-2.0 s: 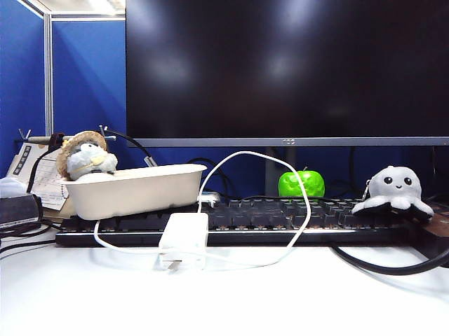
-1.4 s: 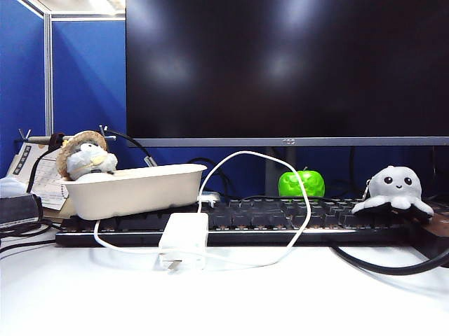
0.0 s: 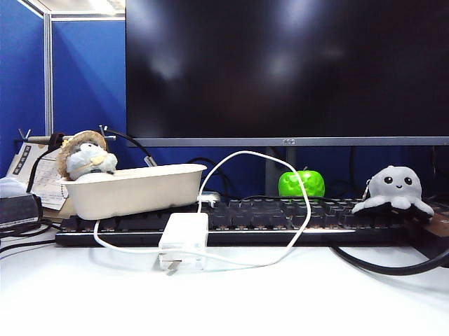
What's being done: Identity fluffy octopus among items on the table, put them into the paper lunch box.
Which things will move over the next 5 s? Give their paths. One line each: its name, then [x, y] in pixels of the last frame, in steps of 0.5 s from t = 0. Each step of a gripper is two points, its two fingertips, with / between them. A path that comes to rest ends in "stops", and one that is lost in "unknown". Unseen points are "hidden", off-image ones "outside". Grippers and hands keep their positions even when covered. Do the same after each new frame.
fluffy gray octopus plush: [394, 192] [394, 192] [394, 192] [394, 192] [393, 193] [392, 194] [392, 197] [395, 197] [394, 194] [382, 174] [380, 166]
robot's left gripper: outside [30, 18]/[30, 18] [42, 72]/[42, 72] [45, 77]/[45, 77] [45, 77]/[45, 77] [45, 77]/[45, 77] [45, 76]/[45, 76] [46, 76]/[46, 76] [46, 76]/[46, 76] [46, 75]/[46, 75] [71, 20]/[71, 20]
robot's right gripper: outside [448, 59]/outside [419, 66]/[421, 67] [383, 130]/[425, 151] [374, 167]/[416, 188] [373, 184]/[429, 206] [371, 194]/[418, 213] [377, 197]/[409, 210] [378, 197]/[408, 209] [368, 174]/[395, 186] [364, 166]/[392, 179]

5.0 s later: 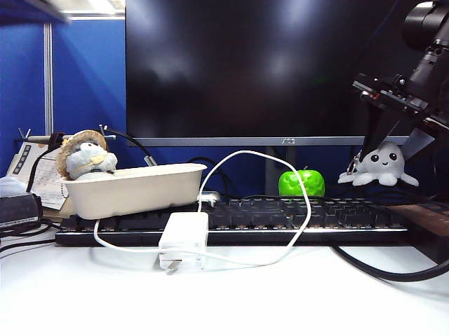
fluffy gray octopus plush: [380, 167] [362, 156] [302, 107] [234, 75] [217, 85] [188, 99] [179, 122] [168, 130] [158, 136] [161, 151] [164, 166]
robot's left gripper: [71, 22]/[71, 22] [72, 9]/[72, 9] [72, 8]/[72, 8] [72, 8]/[72, 8] [67, 41]/[67, 41] [89, 53]/[89, 53] [101, 64]/[101, 64] [99, 68]/[99, 68] [97, 70]/[97, 70] stops
robot's right gripper: [364, 166]/[392, 179] [346, 152]/[371, 170] [308, 97]/[328, 118] [225, 62]/[244, 84] [217, 90]/[238, 107] [180, 86]/[201, 103] [168, 109]/[188, 124] [159, 119]/[179, 134] [139, 123]/[160, 138] [145, 139]/[166, 151] [147, 142]/[175, 157]

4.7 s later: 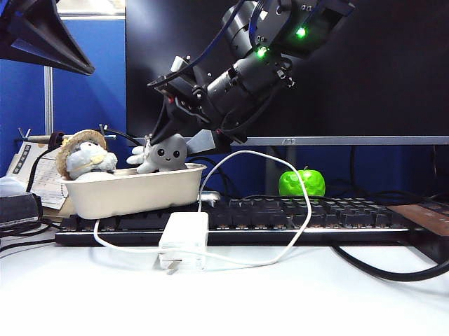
fluffy gray octopus plush: [161, 155] [165, 175] stops
robot's left gripper: [95, 73]/[95, 73] [95, 73]/[95, 73] [95, 73]/[95, 73] [98, 68]/[98, 68] [104, 56]/[104, 56] outside outside outside outside outside outside
robot's right gripper: [147, 142]/[172, 155] [146, 142]/[177, 158] [147, 139]/[178, 155] [178, 50]/[197, 65] [234, 22]/[236, 24] outside outside outside outside outside outside

